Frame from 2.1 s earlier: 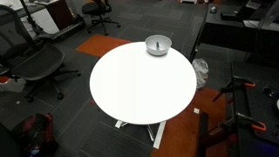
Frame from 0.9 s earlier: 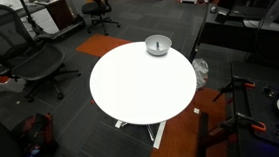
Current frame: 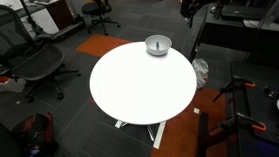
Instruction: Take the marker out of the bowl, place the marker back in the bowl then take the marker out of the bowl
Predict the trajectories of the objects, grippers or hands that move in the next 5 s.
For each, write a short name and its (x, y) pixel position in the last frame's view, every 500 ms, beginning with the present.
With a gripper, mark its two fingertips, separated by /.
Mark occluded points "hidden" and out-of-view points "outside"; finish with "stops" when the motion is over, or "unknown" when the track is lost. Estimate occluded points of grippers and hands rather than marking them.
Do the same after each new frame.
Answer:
gripper: (214, 18)/(190, 26) (202, 24)/(179, 27) (192, 22)/(172, 22) (182, 26)/(164, 26) (180, 27)/(163, 27) (178, 29)/(162, 27) (172, 31)/(158, 28) (168, 34)/(154, 32) (165, 38)/(151, 35) (163, 42)/(151, 39) (163, 44)/(150, 42)

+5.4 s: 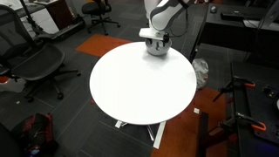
teal marker: (157, 46) (158, 46) (158, 46) (160, 40) (165, 27) (161, 18) (154, 14) (148, 26) (144, 41) (140, 55) (137, 63)
gripper: (164, 46)/(152, 44) (163, 47)/(155, 46) (160, 47)/(158, 47) (162, 38)/(160, 38) (168, 24)/(165, 24) (165, 12)/(162, 12) (155, 10)/(151, 10) (147, 22)/(143, 22) (141, 36)/(138, 36) (138, 51)/(135, 52) (136, 60)/(132, 61)

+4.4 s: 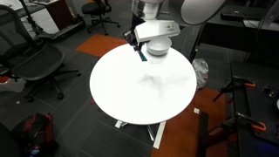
teal marker: (140, 53) (138, 62) (137, 70) (134, 77) (130, 83) (122, 87) (115, 90) (117, 89) (112, 90) (114, 90) (115, 90)
gripper: (139, 49)/(135, 49) (136, 58)/(133, 59) (135, 66)/(132, 67) (136, 72)/(134, 73) (139, 69)/(129, 73) (140, 57)/(125, 63) (140, 44)/(125, 50) (140, 42)/(124, 47) (137, 42)/(121, 48) (140, 50)/(122, 58) (139, 52)/(119, 60)

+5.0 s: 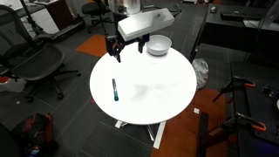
gripper: (139, 52)/(119, 60) (136, 58)/(115, 66) (136, 59)/(115, 66) (136, 64)/(115, 70) (132, 72)/(112, 77) (127, 77)/(108, 82) (124, 81)/(105, 86) (123, 83)/(105, 88) (123, 85)/(106, 90) (123, 87)/(106, 92) (122, 89)/(109, 93)

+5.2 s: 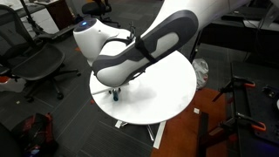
teal marker: (115, 90) (117, 81) (119, 73) (125, 63) (138, 50) (150, 44) (157, 41) (157, 42) (157, 44) stops
gripper: (120, 89)/(111, 92) (117, 90)/(113, 91) (119, 77)/(115, 78) (126, 62)/(122, 62) (139, 50)/(136, 50) (152, 43)/(148, 44) (158, 40)/(155, 40) (162, 38)/(159, 39) (161, 40)/(156, 41) (164, 39)/(151, 40) (167, 31)/(152, 31)

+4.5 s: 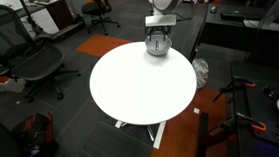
gripper: (164, 40)/(151, 40) (167, 31)/(152, 31) (174, 22)/(158, 22) (179, 17)/(163, 18) (179, 19)/(163, 20) (175, 25)/(159, 26) (172, 29)/(157, 30) (170, 31)/(156, 33) (169, 35)/(155, 37) (167, 38)/(153, 39) (164, 41)/(151, 41)

